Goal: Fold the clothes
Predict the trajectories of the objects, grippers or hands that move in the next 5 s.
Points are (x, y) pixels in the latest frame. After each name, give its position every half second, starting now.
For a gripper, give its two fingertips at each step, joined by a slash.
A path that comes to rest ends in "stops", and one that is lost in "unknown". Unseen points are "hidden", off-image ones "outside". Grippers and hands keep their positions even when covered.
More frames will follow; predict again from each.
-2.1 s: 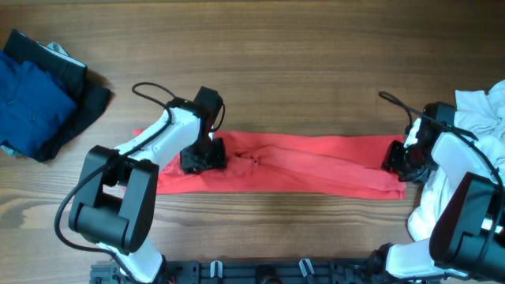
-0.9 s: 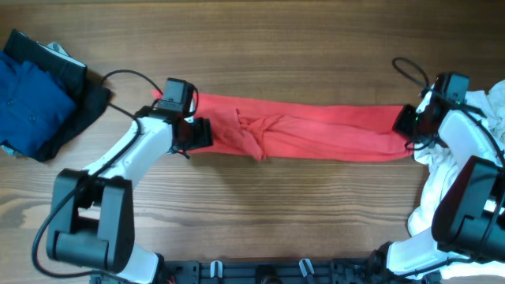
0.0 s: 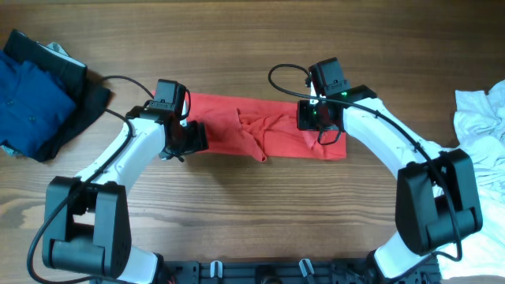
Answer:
red t-shirt with white logo: (247, 126) (247, 126) (247, 126) (247, 126) (247, 126) (247, 126) (247, 126) (247, 126) (250, 127) (239, 126) (205, 123)
robot's left gripper: (180, 150)/(205, 144) (180, 150)/(206, 144) (218, 148)/(240, 143) (241, 147)/(261, 148) (248, 151)/(258, 152) (256, 137)/(257, 137) (257, 136)/(262, 136) (152, 120)/(175, 109) (155, 119)/(178, 113) (181, 126)/(181, 126) (126, 88)/(126, 88)
robot's right gripper: (304, 120)/(306, 120) (280, 128)/(292, 127) (317, 120)/(335, 121) (321, 125)/(339, 126) (321, 125)/(339, 126) (321, 125)/(339, 126) (321, 127)/(340, 129) (321, 128)/(341, 129) (321, 128)/(341, 130) (321, 129)/(342, 131) (340, 125)/(361, 128)

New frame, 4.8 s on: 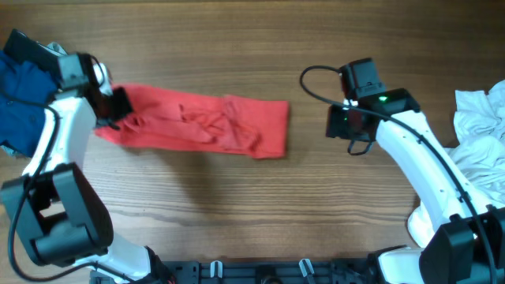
red t-shirt with white logo: (196, 121) (217, 125) (232, 128) (228, 128) (224, 128) (233, 132) (231, 143) (227, 155) (225, 163) (228, 165) (231, 168)
robot's left gripper: (125, 111)/(125, 111) (205, 95)/(206, 95) (252, 125)/(258, 126) (188, 83)/(202, 82) (193, 115)/(203, 114) (192, 127)/(200, 126) (183, 172)/(195, 169) (182, 134)/(194, 131) (178, 182)/(186, 180) (177, 165)/(191, 160) (205, 133)/(224, 127)
robot's right gripper: (332, 126)/(353, 129) (340, 126)/(361, 129) (340, 132)/(361, 135) (307, 128)/(323, 125) (246, 132)/(256, 125) (270, 118)/(288, 117) (301, 120)/(324, 119) (270, 168)/(288, 164) (252, 176)/(269, 174) (282, 150)/(301, 151) (287, 152)/(310, 153)

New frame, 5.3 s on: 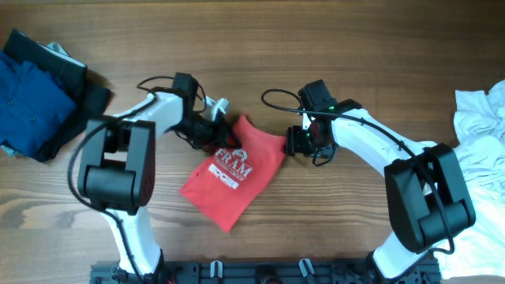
red t-shirt with white logo: (233, 172) (216, 158) (99, 79) (36, 65) (29, 80) (35, 79) (44, 71) (46, 71) stops
robot's left gripper: (235, 149)/(241, 148) (210, 129)/(211, 129) (90, 57)/(91, 56) outside outside (36, 84)/(59, 56) (146, 80)/(181, 68) (49, 62)/(82, 37) (5, 103)/(26, 71) (17, 95)/(33, 69) (7, 89)/(25, 61)
robot's right gripper: (288, 152)/(311, 154) (312, 152)/(336, 155) (333, 137)/(359, 141) (333, 137)/(360, 142) (332, 137)/(360, 142) (325, 128)/(363, 134) (324, 119)/(361, 126) stops

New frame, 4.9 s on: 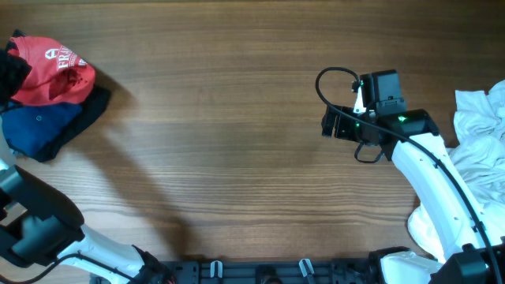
red t-shirt with white logo: (48, 71) (47, 71) (41, 79) (40, 80) (40, 80) (33, 84) (25, 88) (38, 85) stops
robot's left gripper: (6, 88)/(24, 61) (18, 85)/(28, 70) outside outside (40, 70)/(44, 59) (64, 96)/(74, 86) (30, 125)/(37, 107) (13, 95)/(25, 73) (30, 91)/(43, 72) (47, 116)/(56, 97) (24, 79)/(42, 55)

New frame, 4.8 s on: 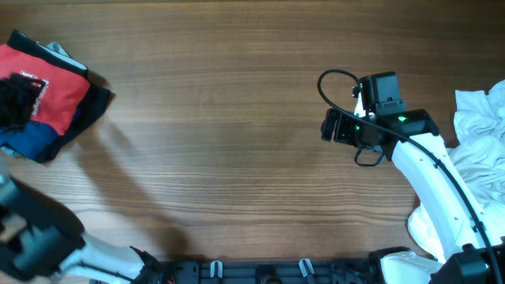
robot's left gripper: (37, 108)/(47, 85) (120, 75)/(154, 58) (150, 116)/(189, 109) (132, 146)/(176, 143) (131, 149)/(175, 147) (131, 150)/(175, 147) (131, 150)/(174, 147) (131, 150)/(174, 147) (131, 150)/(174, 147) (135, 176)/(177, 176) (141, 149)/(182, 153)
robot's right gripper: (324, 128)/(360, 136) (321, 107)/(358, 113) (329, 128)/(367, 137) (358, 157)/(401, 163) (361, 162)/(403, 168) (370, 153)/(416, 153) (356, 144)/(399, 137) (351, 148)/(391, 143) stops

